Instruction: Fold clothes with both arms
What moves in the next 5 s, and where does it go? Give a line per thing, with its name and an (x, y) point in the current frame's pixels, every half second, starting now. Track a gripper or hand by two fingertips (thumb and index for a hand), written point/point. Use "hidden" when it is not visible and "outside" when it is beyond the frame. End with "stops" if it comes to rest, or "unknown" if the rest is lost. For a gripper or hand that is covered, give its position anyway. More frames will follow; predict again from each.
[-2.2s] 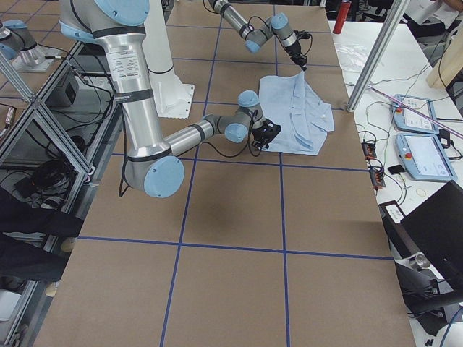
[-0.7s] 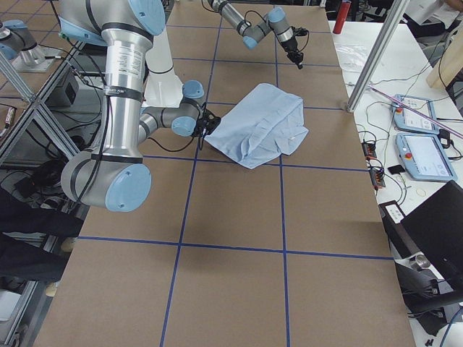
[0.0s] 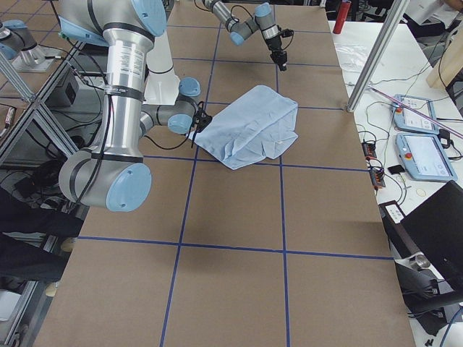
light blue shirt: (250, 127) (250, 127) (250, 127) (250, 127) (250, 127) (252, 126) (256, 124) (259, 122) (266, 117) (275, 110) (280, 106)
robot's left gripper: (282, 71)/(284, 72) (259, 84)/(262, 84) (249, 87)/(254, 89) (247, 89)/(251, 91) (247, 89)/(252, 91) (250, 89)/(254, 91) (251, 91)/(255, 92) (261, 87)/(261, 87) (290, 76)/(290, 76) (312, 74)/(312, 74) (307, 67)/(310, 68)
robot's right gripper: (193, 127)/(186, 134) (227, 133)/(215, 146) (242, 138)/(230, 151) (245, 139)/(233, 152) (245, 139)/(233, 153) (245, 139)/(233, 153) (246, 140)/(234, 154) (246, 141)/(234, 154) (246, 140)/(234, 153) (246, 138)/(235, 151) (250, 122)/(240, 136)

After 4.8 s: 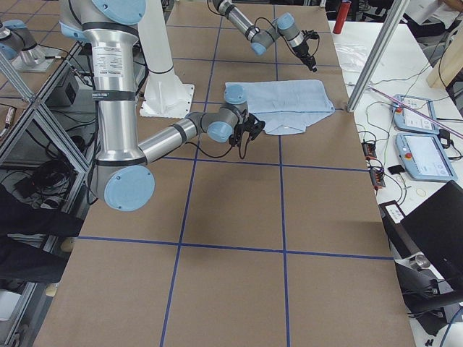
robot's left gripper: (312, 71)/(315, 72) (297, 58)/(299, 58) (289, 48)/(290, 49) (286, 46)/(287, 47) (285, 46)/(287, 47) (285, 46)/(287, 47) (286, 46)/(287, 47) (286, 45)/(287, 46) (283, 43)/(285, 44) stops
robot's right gripper: (249, 131)/(238, 145) (248, 108)/(240, 122) (243, 99)/(242, 111) (243, 98)/(249, 108) (244, 103)/(251, 111) (244, 109)/(252, 117) (245, 121)/(253, 130) (243, 124)/(251, 133) (252, 113)/(259, 122) (256, 109)/(263, 117) (259, 113)/(265, 121)

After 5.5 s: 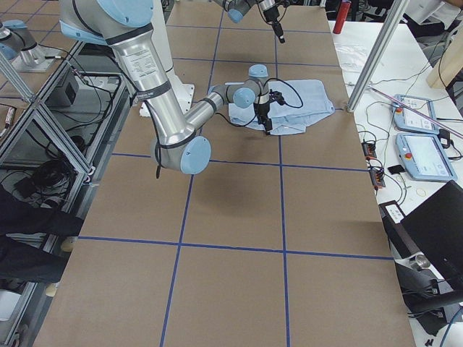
robot's left gripper: (282, 43)/(284, 43) (283, 43)/(284, 43) (283, 42)/(284, 43) (282, 43)/(284, 43) (282, 43)/(284, 43) (283, 43)/(284, 43) (282, 43)/(284, 43) (281, 43)/(283, 43) (261, 53)/(264, 52) (234, 68)/(241, 68) (220, 78)/(226, 80)
robot's right gripper: (260, 125)/(268, 134) (259, 121)/(264, 132) (249, 109)/(244, 121) (241, 109)/(231, 120) (239, 112)/(228, 121) (238, 115)/(230, 122) (234, 117)/(233, 118) (232, 115)/(232, 115) (225, 112)/(225, 112) stops

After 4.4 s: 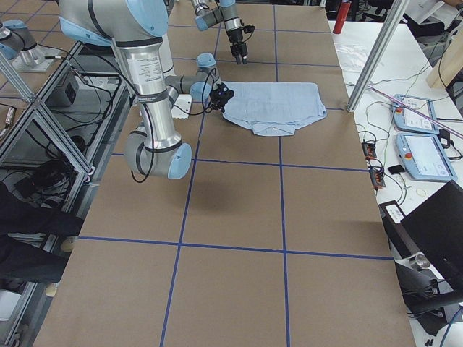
light blue shirt: (272, 107) (272, 107) (272, 107) (271, 107) (271, 107) (271, 107) (272, 107) (275, 108) (278, 108) (282, 109) (286, 109)
human hand on the right: outside outside outside outside outside outside outside outside (86, 144)/(96, 144) (83, 148)/(91, 149) (81, 150)/(87, 152)
robot's left gripper: (240, 65)/(245, 65) (222, 76)/(229, 78) (218, 81)/(224, 83) (219, 83)/(223, 85) (221, 85)/(223, 85) (222, 85)/(222, 85) (221, 76)/(221, 76) (236, 66)/(236, 66) (266, 68)/(266, 68) (287, 71)/(287, 71) (300, 73)/(300, 73)
robot's right gripper: (223, 111)/(223, 112) (223, 112)/(223, 113) (222, 113)/(222, 113) (222, 113)/(222, 113) (222, 113)/(222, 113) (222, 112)/(222, 112) (219, 106)/(219, 106) (235, 98)/(235, 98) (264, 100)/(264, 100) (288, 105)/(288, 105) (302, 107)/(302, 107)

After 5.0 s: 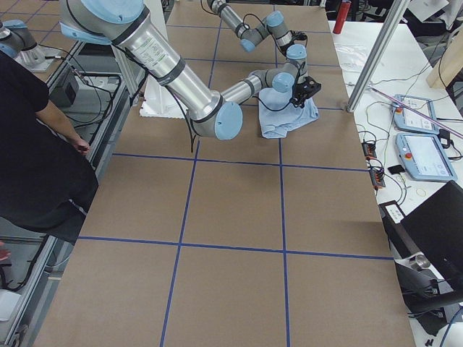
human hand on the right: (80, 151)/(87, 153) (86, 142)/(91, 143) (91, 132)/(95, 133) outside outside outside outside outside outside outside outside
human hand on the left: (4, 244)/(10, 252) (13, 220)/(19, 227) (23, 196)/(27, 202) (22, 197)/(26, 202) (17, 210)/(20, 215) (11, 224)/(14, 228) outside outside outside outside (4, 254)/(7, 258)
robot's left gripper: (299, 73)/(300, 73) (304, 76)/(304, 76) (305, 77)/(305, 77) (304, 71)/(311, 74) (301, 62)/(304, 66) (298, 35)/(296, 41) (297, 7)/(292, 14) outside outside outside outside
robot's right gripper: (302, 107)/(302, 107) (308, 109)/(307, 109) (310, 110)/(308, 112) (318, 107)/(309, 117) (315, 123)/(309, 136) (318, 156)/(317, 172) (311, 198)/(314, 219) (304, 218)/(307, 243) (291, 217)/(294, 242) (284, 213)/(287, 238) (281, 208)/(285, 232)

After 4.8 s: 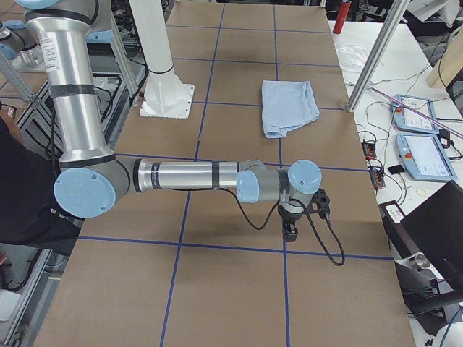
robot's right gripper: (282, 211)/(286, 236) (277, 206)/(280, 230) (274, 207)/(276, 231) (270, 210)/(272, 234) (270, 206)/(273, 230) stops

